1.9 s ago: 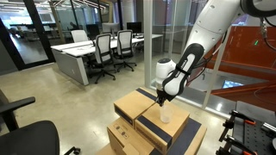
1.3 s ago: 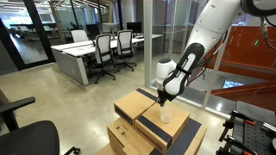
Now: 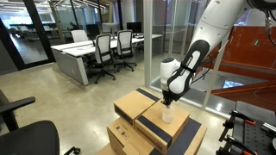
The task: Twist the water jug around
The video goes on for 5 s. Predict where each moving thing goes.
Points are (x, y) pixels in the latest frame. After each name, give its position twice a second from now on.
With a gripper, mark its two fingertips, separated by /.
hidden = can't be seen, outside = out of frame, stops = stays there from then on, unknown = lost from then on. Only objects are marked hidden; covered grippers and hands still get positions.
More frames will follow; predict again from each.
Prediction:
gripper: (169, 107)/(168, 108) (172, 108)/(171, 108) (174, 107)/(173, 107) (173, 103)/(172, 103) (172, 100)/(172, 100) (172, 98)/(172, 98) (175, 97)/(172, 99) stops

